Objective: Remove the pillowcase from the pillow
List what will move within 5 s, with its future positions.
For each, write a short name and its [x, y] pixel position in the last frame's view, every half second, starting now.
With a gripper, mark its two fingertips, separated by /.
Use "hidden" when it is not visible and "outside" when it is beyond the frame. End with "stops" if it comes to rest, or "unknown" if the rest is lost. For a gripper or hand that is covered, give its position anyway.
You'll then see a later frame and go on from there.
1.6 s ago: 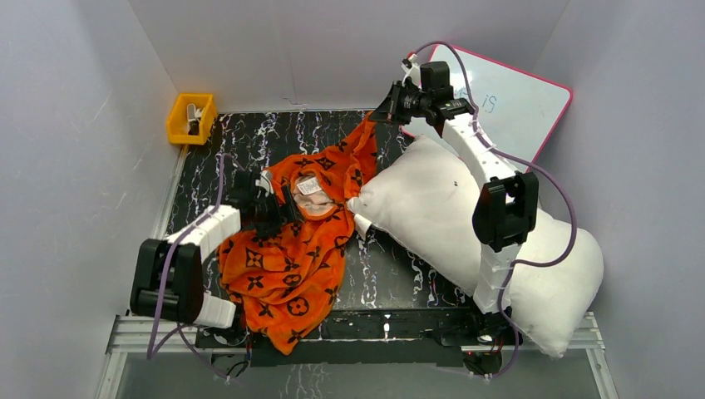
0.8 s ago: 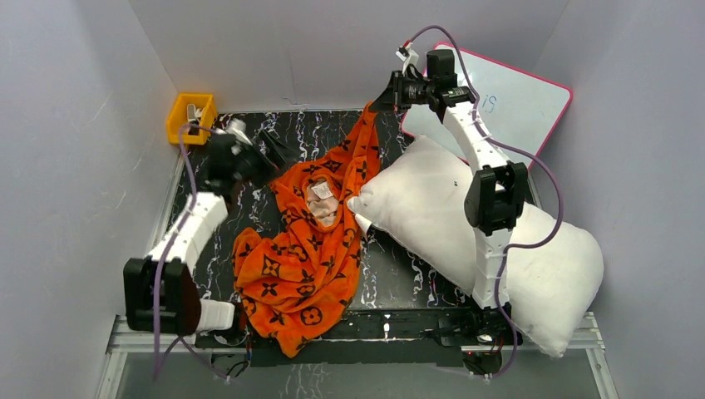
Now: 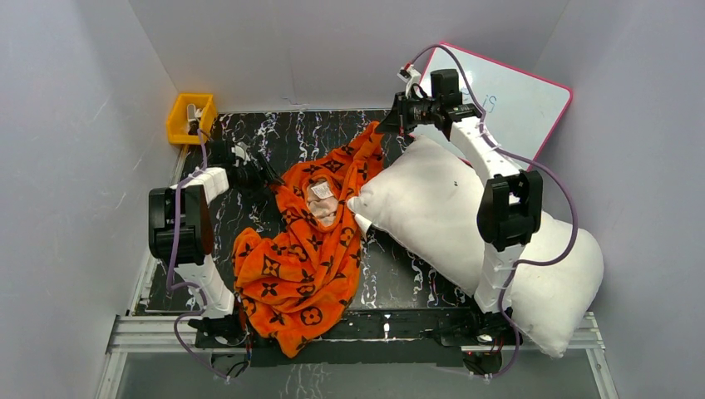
orange patterned pillowcase: [306, 242] [306, 241] [303, 235] [297, 233] [302, 248] [302, 251] [302, 251] [302, 251] [302, 251] [301, 248] [294, 214]
robot's left gripper: [270, 196]/[285, 184] [278, 177]/[284, 169] [263, 141]/[263, 141] [253, 159]/[253, 159] [314, 217]/[322, 218] [285, 219]/[310, 211] [294, 220]/[313, 210] [288, 210]/[301, 202] [295, 216]/[305, 209] [299, 209]/[299, 209] [205, 59]/[205, 59]
robot's right gripper: [376, 129]/[376, 129] [376, 125]/[376, 125] [377, 125]/[377, 125] [377, 135]/[377, 135] [379, 142]/[379, 142] [379, 142]/[379, 142] [380, 143]/[380, 143] [380, 144]/[380, 144] [380, 144]/[380, 144] [380, 143]/[380, 143] [377, 60]/[377, 60]

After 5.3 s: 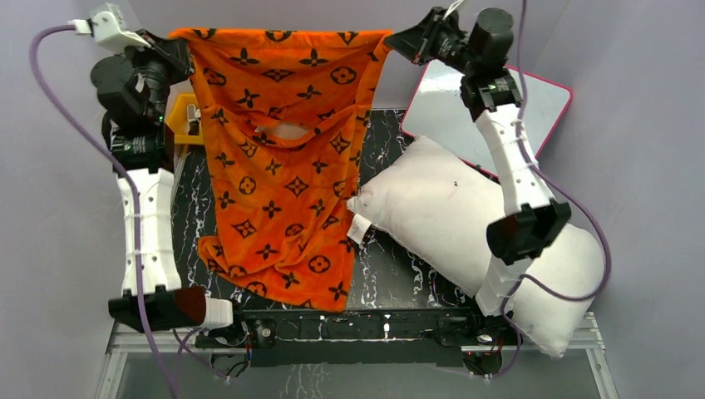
orange patterned pillowcase: [283, 158] [282, 186] [282, 188] [293, 185] [282, 156] [260, 122] [241, 106] [230, 125] [233, 135] [244, 138] [256, 142]
robot's left gripper: [179, 37]/[179, 37] outside outside outside [164, 31]/[164, 31] [145, 3]/[145, 3] outside outside outside outside outside
robot's right gripper: [388, 37]/[388, 37] [610, 62]/[610, 62] outside [394, 0]/[394, 0] [356, 45]/[356, 45] [359, 22]/[359, 22] outside outside [342, 3]/[342, 3] outside outside

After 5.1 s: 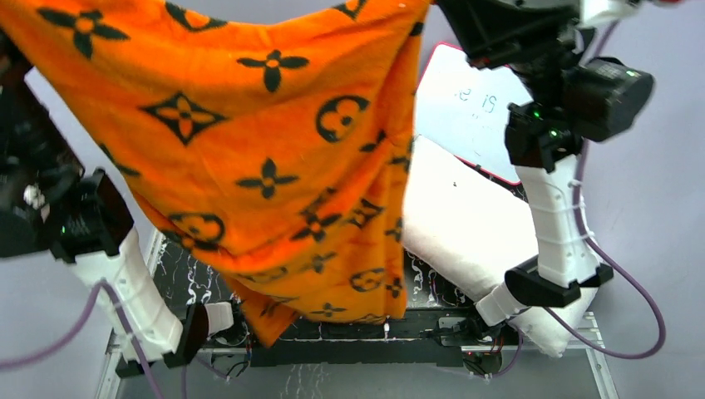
orange patterned pillowcase: [259, 143] [258, 144] [261, 121] [205, 114] [200, 139] [227, 171] [234, 160] [245, 160] [297, 191] [306, 180] [329, 182]
robot's left gripper: outside outside outside outside outside outside [40, 9]/[40, 9] [232, 23]/[232, 23] [267, 13]/[267, 13] outside outside
robot's right gripper: outside outside outside [373, 2]/[373, 2] [373, 18]/[373, 18] [340, 25]/[340, 25] [357, 16]/[357, 16] [339, 19]/[339, 19] [325, 35]/[325, 35] [303, 60]/[303, 60] [310, 58]/[310, 58]

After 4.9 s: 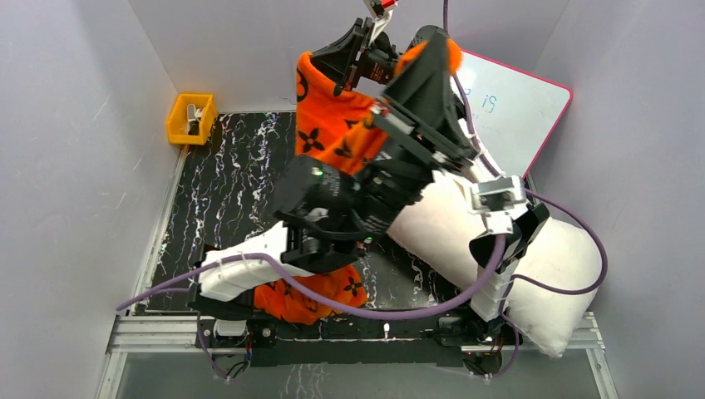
orange patterned pillowcase: [328, 187] [332, 167] [320, 146] [256, 125] [243, 107] [264, 127] [266, 114] [238, 69] [244, 89] [261, 132] [275, 162]
robot's left gripper: [435, 29]/[435, 29] outside outside outside outside outside outside outside outside outside outside
robot's right gripper: [304, 59]/[304, 59] [309, 71]/[309, 71] [304, 79]/[304, 79] [410, 10]/[410, 10] [396, 10]/[396, 10] outside [385, 4]/[385, 4] outside outside outside [370, 12]/[370, 12]

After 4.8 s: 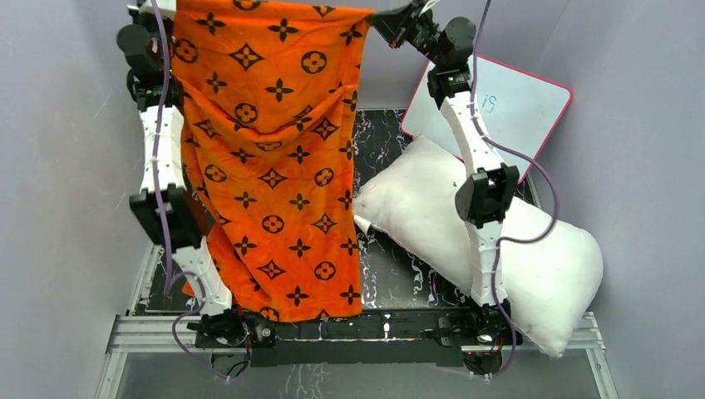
orange patterned pillowcase: [270, 154] [280, 170] [282, 183] [281, 207] [284, 229] [287, 231] [287, 231] [286, 231] stops
robot's left gripper: outside [208, 55]/[208, 55] [191, 74]/[191, 74] [180, 137]/[180, 137] [194, 206]/[194, 206] [186, 236]/[186, 236] [185, 244]/[185, 244] [183, 246]/[183, 246] [187, 249]/[187, 249] [196, 267]/[196, 267] [187, 271]/[187, 271]
robot's right gripper: [371, 13]/[371, 13] [379, 54]/[379, 54] [374, 60]/[374, 60] [348, 146]/[348, 146] [372, 216]/[372, 216] [386, 247]/[386, 247] [377, 258]/[377, 258] [365, 273]/[365, 273] [364, 282]/[364, 282] [364, 287]/[364, 287] [354, 294]/[354, 294]

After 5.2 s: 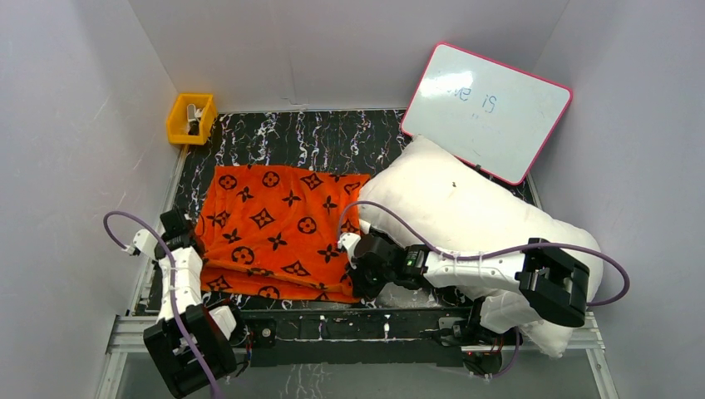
orange patterned pillowcase: [281, 234] [272, 242] [268, 245] [261, 247] stops
robot's left gripper: [186, 271]/[186, 271] [169, 283]/[169, 283] [162, 306]/[165, 277] [147, 263]/[150, 229] [182, 203]/[201, 180] [189, 211]/[205, 197] [200, 227]/[211, 217] [196, 234]/[209, 222] [195, 230]/[206, 221] [197, 233]/[207, 223] [203, 229]/[203, 229]
robot's right gripper: [354, 294]/[354, 294] [355, 292]/[355, 292] [347, 304]/[360, 287] [319, 267]/[334, 240] [305, 191]/[325, 178] [305, 196]/[326, 188] [307, 202]/[327, 195] [312, 209]/[333, 202] stops

